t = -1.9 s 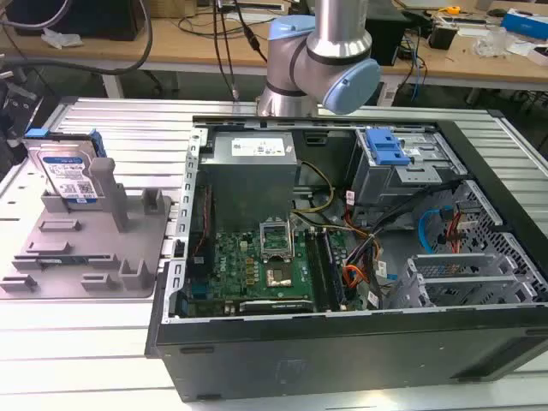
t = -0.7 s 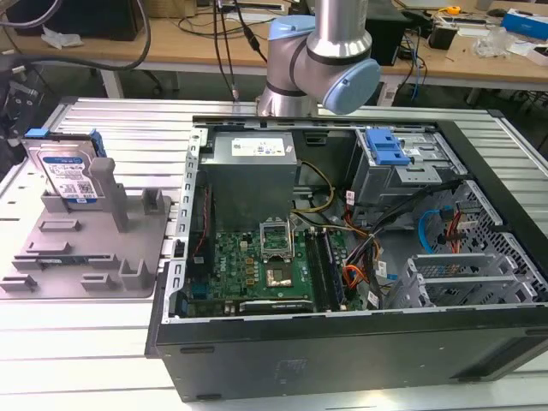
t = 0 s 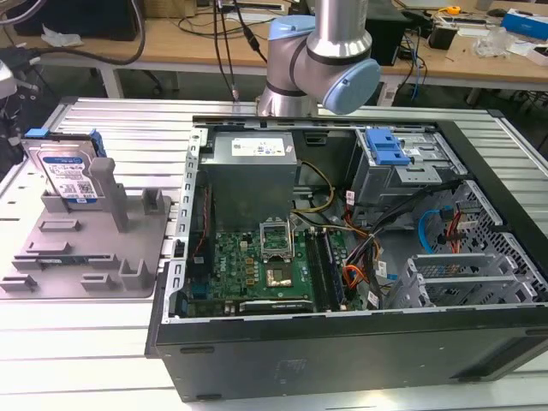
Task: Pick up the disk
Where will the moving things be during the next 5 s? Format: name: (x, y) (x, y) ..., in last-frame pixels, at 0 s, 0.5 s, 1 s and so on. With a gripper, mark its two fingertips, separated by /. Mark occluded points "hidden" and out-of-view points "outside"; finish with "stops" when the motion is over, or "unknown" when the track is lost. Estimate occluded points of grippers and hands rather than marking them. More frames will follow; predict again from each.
robot gripper: (6, 167)/(32, 158) (5, 164)/(30, 159) (5, 163)/(28, 159) (6, 163)/(27, 157) (7, 163)/(26, 156) (9, 163)/(25, 154) (12, 161)/(21, 151) (15, 158)/(17, 148) (17, 156)/(13, 145) (19, 154)/(12, 142) (18, 152)/(18, 139)

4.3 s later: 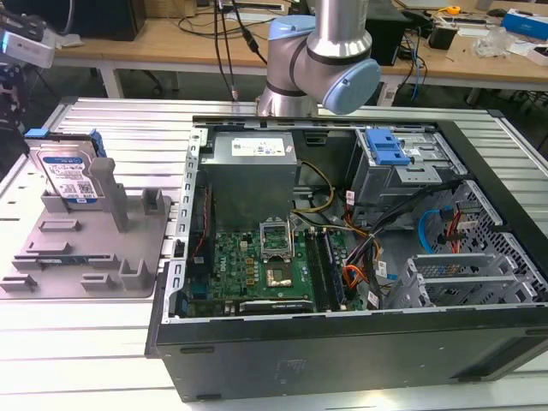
robot gripper: (19, 154)/(10, 144) (18, 153)/(16, 140) (18, 151)/(21, 137) (17, 150)/(27, 133) (19, 147)/(33, 130) (23, 143)/(39, 126) (26, 140)/(46, 122) stops

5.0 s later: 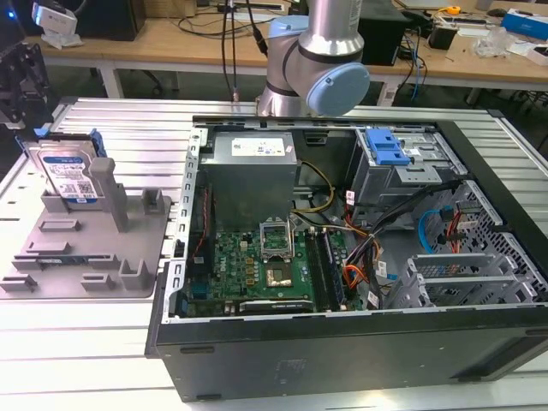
robot gripper: (27, 141)/(47, 122) (28, 143)/(47, 124) (28, 144)/(48, 125) (29, 146)/(48, 126) (30, 148)/(49, 128) (32, 150)/(50, 131) (33, 153)/(52, 133) (33, 155)/(53, 135) (35, 157)/(54, 136) stops

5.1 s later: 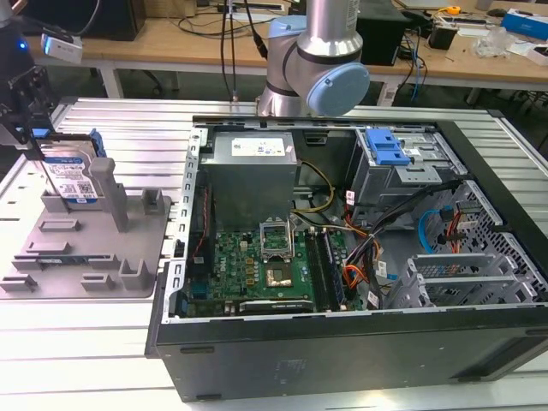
hard disk in blue caddy: (70, 169) (70, 169) (70, 169) (70, 169) (70, 169) (70, 169) (70, 169) (70, 168) (65, 160) (57, 147) (48, 122)
robot gripper: (37, 160)/(55, 140) (38, 160)/(54, 141) (40, 160)/(53, 143) (41, 159)/(52, 144) (42, 160)/(51, 145) (42, 160)/(51, 146) (43, 161)/(51, 147) (42, 160)/(50, 146) (37, 150)/(45, 136) (28, 134)/(37, 121) outside

